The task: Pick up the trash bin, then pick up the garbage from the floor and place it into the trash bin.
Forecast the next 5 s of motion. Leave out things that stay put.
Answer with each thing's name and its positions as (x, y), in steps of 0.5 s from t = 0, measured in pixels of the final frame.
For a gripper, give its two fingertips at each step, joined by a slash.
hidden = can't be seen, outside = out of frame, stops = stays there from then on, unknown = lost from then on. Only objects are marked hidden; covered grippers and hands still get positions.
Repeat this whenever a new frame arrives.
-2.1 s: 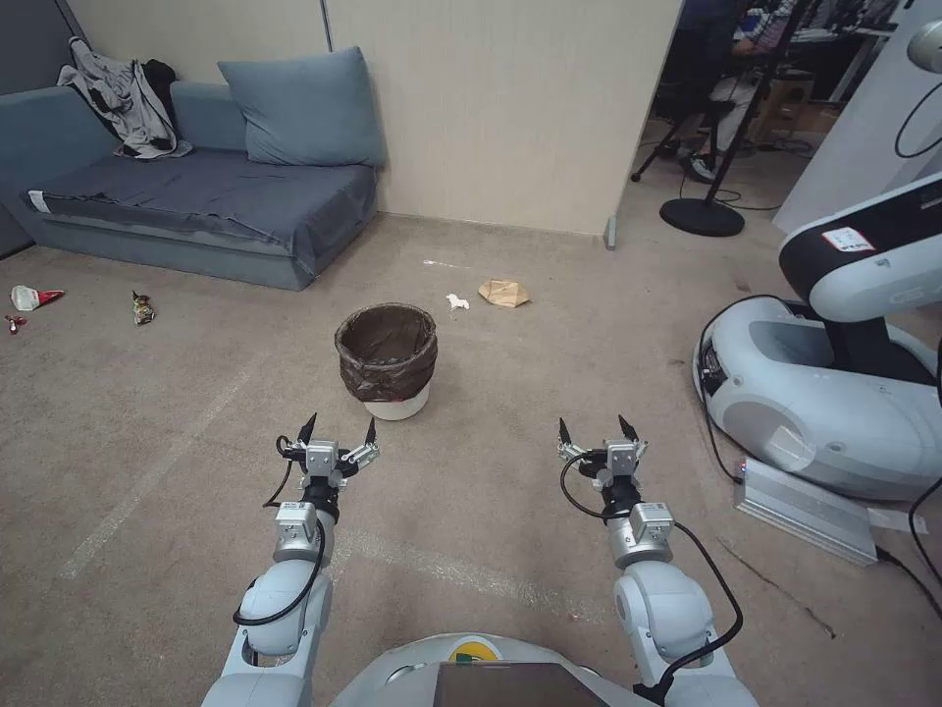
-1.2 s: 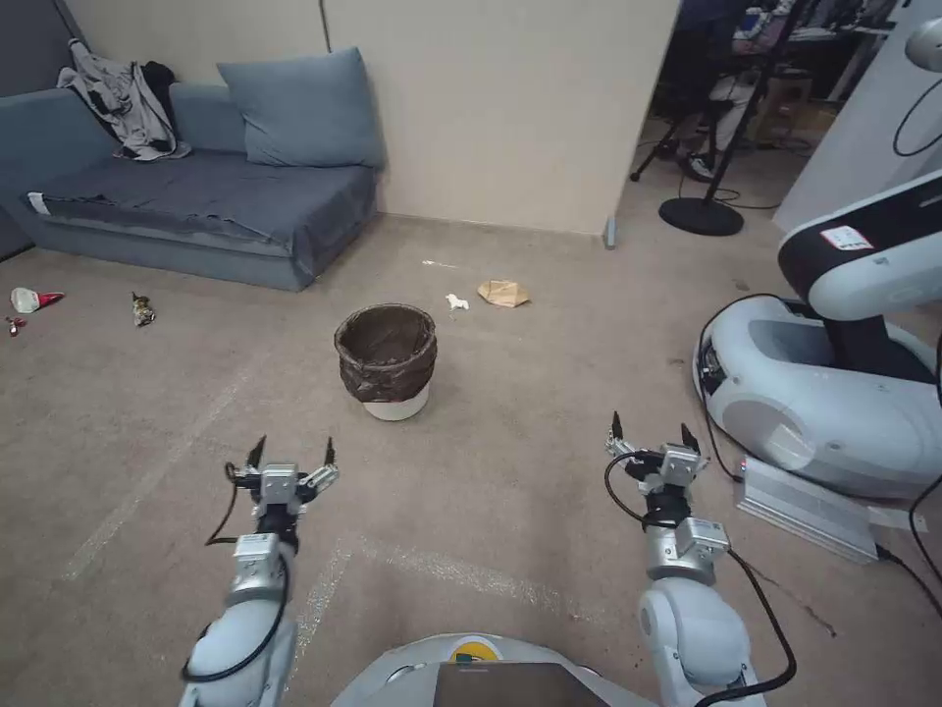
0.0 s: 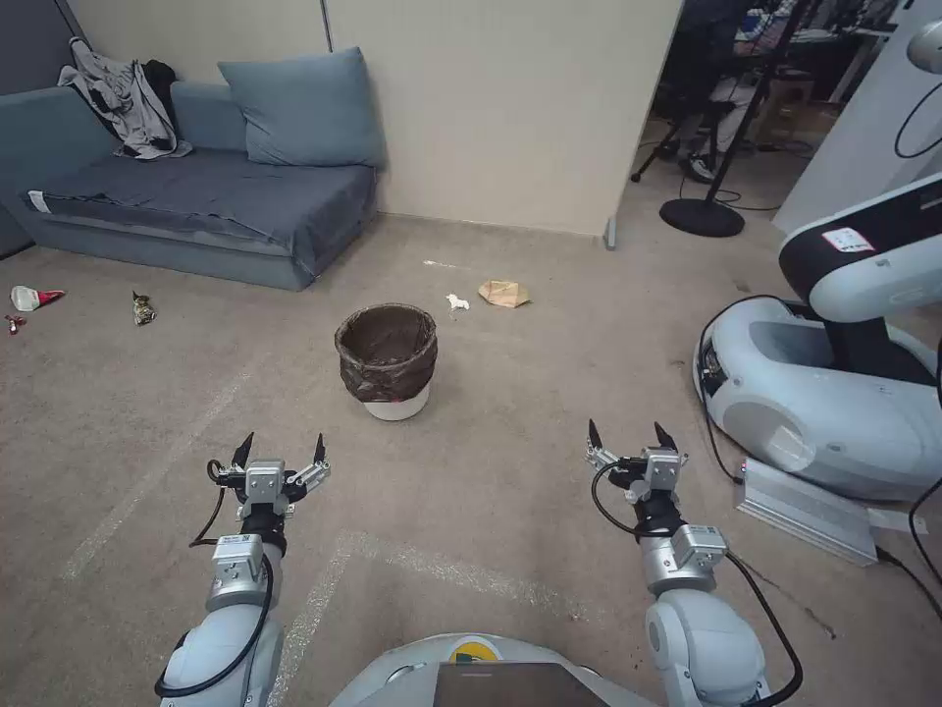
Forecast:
trash bin with dark liner: (387, 359) (386, 364) (380, 379) (381, 395) (376, 419) (370, 443) (363, 472) (362, 485) stops
brown paper bag: (503, 295) (503, 296) (502, 303) (508, 314) (510, 327) (513, 340) (514, 353) stops
crumpled white tissue: (458, 302) (458, 305) (455, 312) (459, 323) (459, 336) (459, 350) (458, 364) stops
robot's left gripper: (254, 435)/(323, 433) (256, 433)/(325, 432) (258, 435)/(326, 435) (257, 434)/(326, 434) (256, 434)/(325, 433) (256, 434)/(325, 433) (256, 433)/(325, 433) (257, 444)/(325, 441) (273, 451)/(335, 445) (276, 451)/(335, 443) (269, 466)/(327, 456)

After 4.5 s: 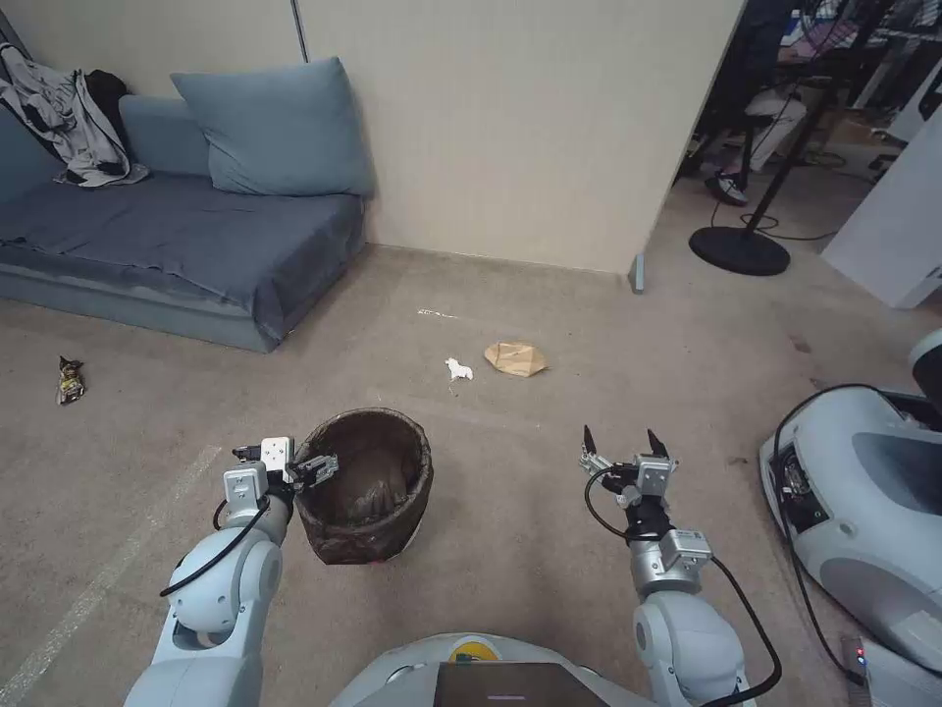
trash bin with dark liner: (362, 485) (362, 485) (362, 485) (362, 485) (356, 488) (364, 480) (367, 470) (361, 438) (339, 424) (338, 427) (342, 432)
brown paper bag: (515, 359) (515, 359) (515, 359) (515, 359) (515, 359) (515, 359) (515, 359) (515, 359) (515, 359) (516, 364) (520, 393)
crumpled white tissue: (459, 370) (459, 370) (459, 370) (459, 370) (459, 370) (459, 370) (459, 370) (459, 370) (459, 370) (459, 375) (459, 403)
robot's left gripper: (276, 451)/(335, 443) (269, 466)/(327, 456) (271, 471)/(327, 461) (276, 475)/(325, 465) (294, 472)/(313, 468) (304, 469)/(309, 468) (311, 434)/(314, 434) (291, 405)/(294, 404) (264, 396)/(267, 396) (266, 399)/(269, 398) (271, 405)/(274, 404)

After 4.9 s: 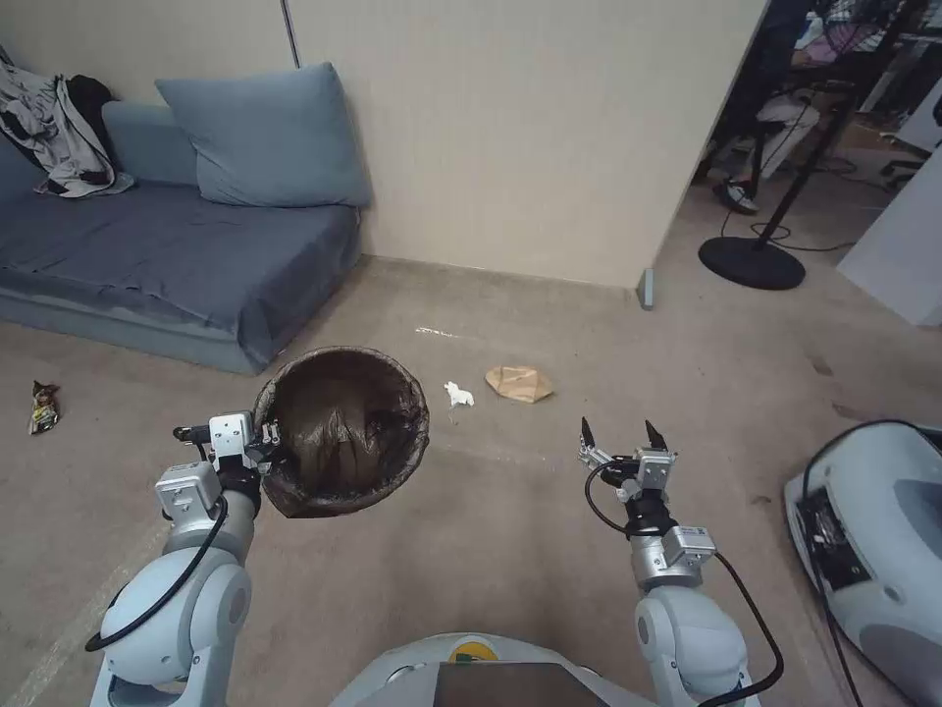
trash bin with dark liner: (341, 432) (343, 433) (345, 435) (347, 437) (346, 445) (344, 452) stops
brown paper bag: (518, 384) (525, 427) (533, 469) (536, 486) stops
crumpled white tissue: (459, 395) (460, 438) (460, 482) (461, 499) stops
robot's left gripper: (270, 403)/(273, 403) (275, 410)/(279, 409) (274, 408)/(278, 408) (274, 407)/(278, 406) (274, 415)/(278, 415) (274, 426)/(277, 425) stops
robot's right gripper: (643, 423)/(583, 420) (642, 422)/(583, 419) (642, 423)/(582, 420) (641, 426)/(582, 423) (626, 437)/(573, 439) (608, 442)/(561, 446) (592, 462)/(549, 464) (580, 475)/(538, 477) (576, 477)/(535, 478) (571, 477)/(532, 476) (567, 473)/(528, 475)

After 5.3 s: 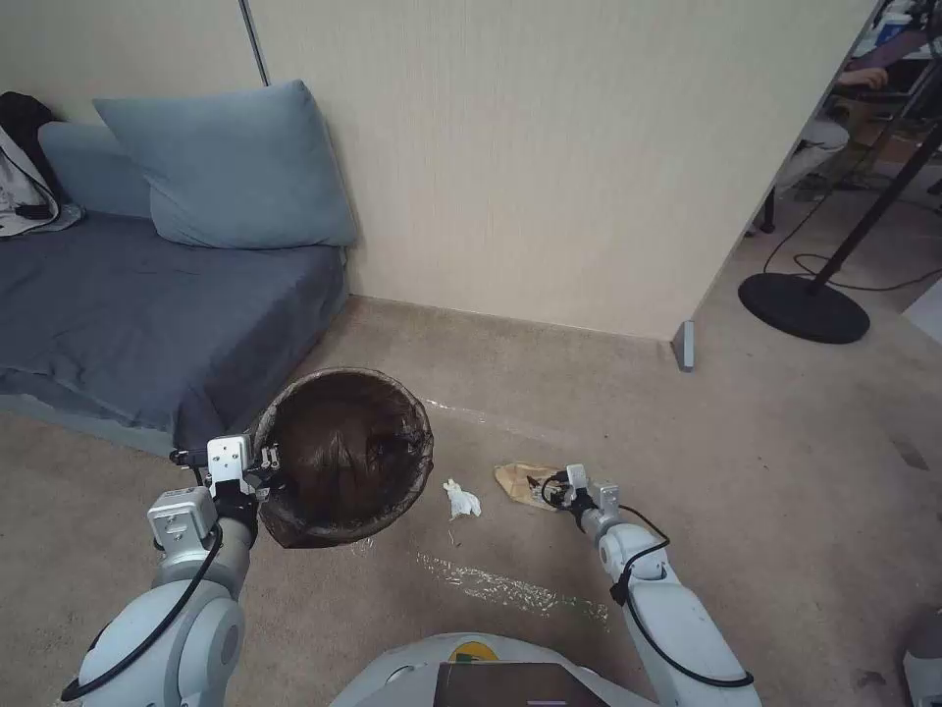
brown paper bag: (536, 486) (531, 485) (528, 484) (525, 484) (522, 485) (515, 479) (515, 468) (531, 438) (546, 408) (514, 374) (440, 365)
robot's left gripper: (271, 427)/(274, 426) (271, 426)/(275, 425) (271, 428)/(275, 428) (272, 426)/(275, 426) (273, 421)/(276, 421) (273, 418)/(276, 418) (273, 419)/(276, 419) (272, 420)/(275, 420) (276, 418)/(279, 418) (285, 425)/(288, 424) (292, 423)/(295, 423)
robot's right gripper: (564, 473)/(527, 478) (558, 472)/(521, 482) (555, 473)/(519, 483) (555, 476)/(520, 487) (557, 477)/(521, 488) (544, 480)/(522, 487) (533, 482)/(531, 483) (540, 461)/(540, 461) (560, 426)/(560, 426) (535, 393)/(535, 393) (461, 382)/(461, 382)

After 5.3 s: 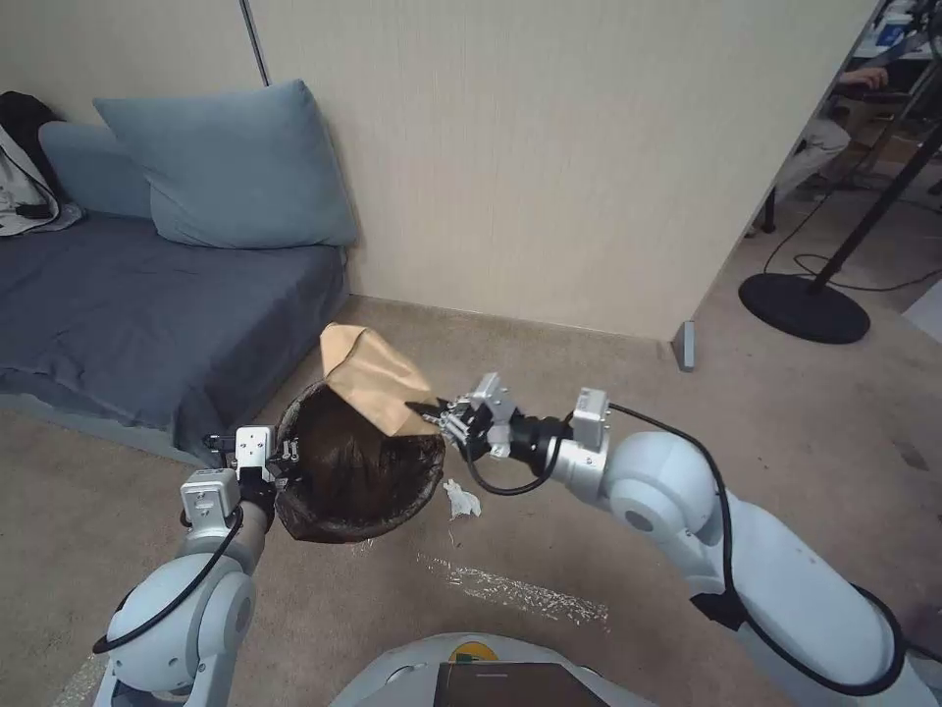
brown paper bag: (378, 381) (365, 411) (361, 434) (359, 455) (358, 476) (358, 479) (359, 478) (359, 476) (355, 478) (351, 480) (348, 482)
robot's right gripper: (412, 408)/(412, 408) (395, 435)/(395, 436) (402, 426)/(383, 453) (425, 387)/(383, 439) (489, 344)/(443, 385) (562, 362)/(517, 390) (552, 417)/(516, 443) (533, 449)/(499, 475) (510, 455)/(477, 481) (486, 464)/(453, 490) (477, 471)/(445, 497)

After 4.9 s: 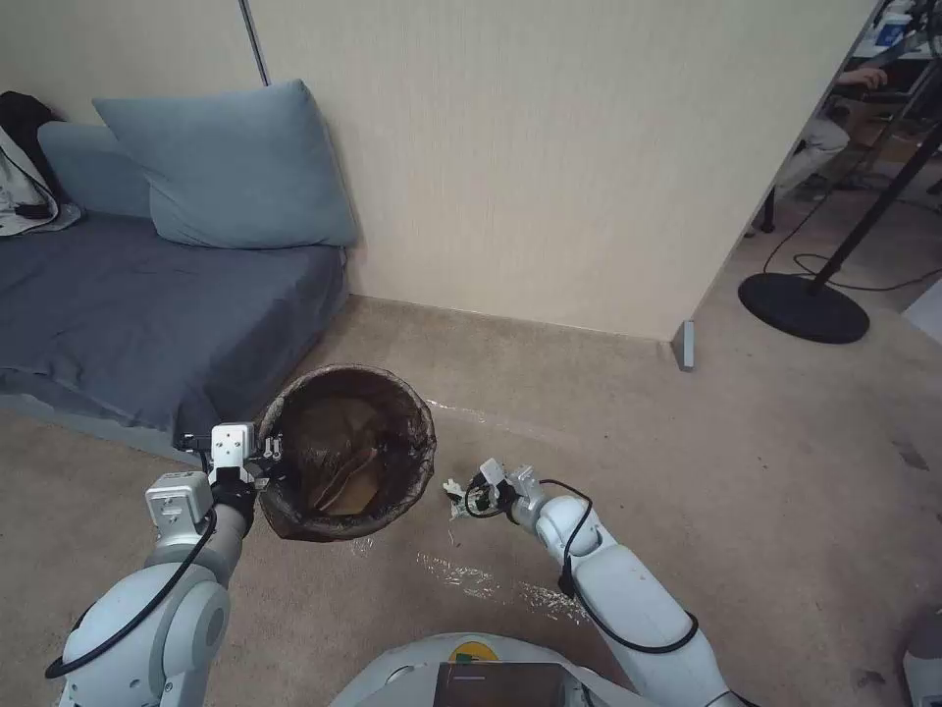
crumpled white tissue: (461, 499) (461, 499) (461, 499) (461, 499) (460, 497) (459, 494) (458, 491) (458, 463) (482, 417) (490, 376) (451, 358)
robot's left gripper: (278, 416)/(281, 416) (279, 417)/(282, 417) (280, 418)/(283, 418) (280, 418)/(284, 418) (283, 418)/(286, 417) (283, 418)/(286, 418) (285, 418)/(288, 418) (285, 418)/(288, 417) (285, 416)/(288, 415) (290, 419)/(293, 419) (296, 425)/(299, 425)
robot's right gripper: (478, 470)/(446, 497) (476, 480)/(444, 507) (475, 493)/(444, 520) (475, 494)/(445, 522) (471, 495)/(448, 515) (464, 501)/(453, 511) (460, 503)/(460, 503) (461, 471)/(461, 471) (493, 421)/(493, 421) (510, 374)/(510, 374) (474, 347)/(474, 347)

